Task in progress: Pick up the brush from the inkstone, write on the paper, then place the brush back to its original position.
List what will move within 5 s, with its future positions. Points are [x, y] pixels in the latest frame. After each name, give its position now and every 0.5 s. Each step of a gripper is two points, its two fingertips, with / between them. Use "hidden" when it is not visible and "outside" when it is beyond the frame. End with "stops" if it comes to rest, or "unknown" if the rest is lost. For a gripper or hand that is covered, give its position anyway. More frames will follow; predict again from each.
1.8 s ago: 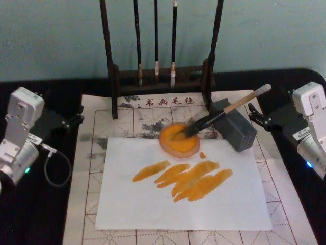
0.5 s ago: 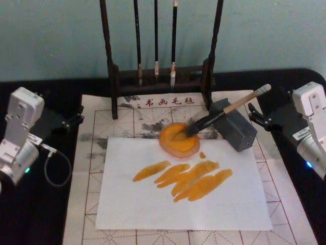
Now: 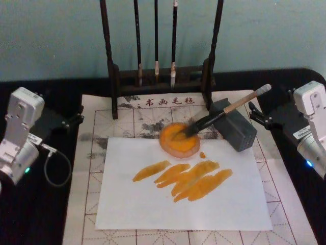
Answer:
robot's right gripper: [251, 102]/[281, 86] [254, 102]/[285, 88] [253, 104]/[282, 95] [248, 99]/[273, 95] [246, 93]/[265, 95] [245, 91]/[257, 99] [244, 88]/[252, 99] [246, 87]/[253, 98] stops

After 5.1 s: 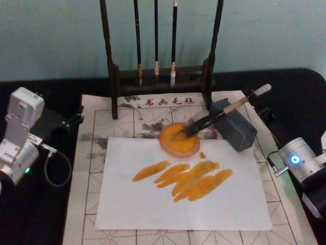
large calligraphy brush with wooden handle: [220, 114] [220, 114] [220, 114] [220, 114] [226, 107] [232, 98] [233, 99] [232, 102] stops
robot's right gripper: [246, 87]/[253, 98] [248, 90]/[251, 95] [249, 92]/[251, 94] [249, 92]/[251, 94] [257, 87]/[258, 89] [266, 73]/[267, 75] [261, 71]/[263, 72] [257, 73]/[260, 72] stops

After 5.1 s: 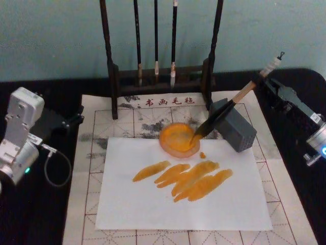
large calligraphy brush with wooden handle: [232, 104] [227, 120] [222, 136] [220, 150] [222, 161] [223, 165] [224, 168] [232, 167] [243, 163] [255, 159] [262, 150]
robot's right gripper: [256, 74]/[259, 73] [248, 86]/[250, 84] [241, 103]/[243, 101] [239, 118]/[240, 115] [242, 127]/[243, 124] [241, 131]/[242, 128] [243, 135]/[244, 132] [251, 134]/[252, 131] [266, 129]/[268, 127] [278, 127]/[280, 125] [287, 120]/[289, 118]

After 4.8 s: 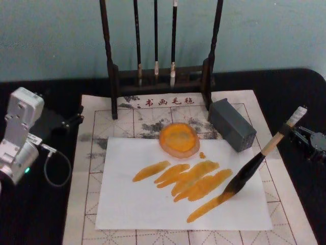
large calligraphy brush with wooden handle: [260, 157] [265, 140] [254, 122] [241, 111] [228, 106] [223, 107] [219, 109] [217, 112] [216, 115] stops
robot's right gripper: [283, 125]/[285, 123] [294, 108]/[296, 107] [287, 92]/[289, 91] [270, 81]/[272, 81] [258, 80]/[259, 81] [251, 83]/[253, 84] [246, 86]/[248, 87] [244, 90]/[246, 91] [245, 93]/[247, 94] stops

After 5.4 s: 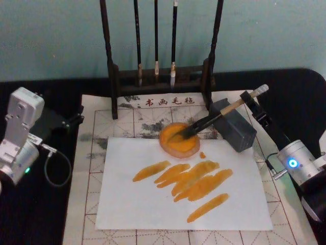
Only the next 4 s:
robot's right gripper: [246, 93]/[248, 95] [243, 90]/[250, 97] [242, 90]/[251, 98] [244, 89]/[253, 97] [252, 101]/[264, 107] [258, 112]/[281, 110] [257, 116]/[286, 108] stops

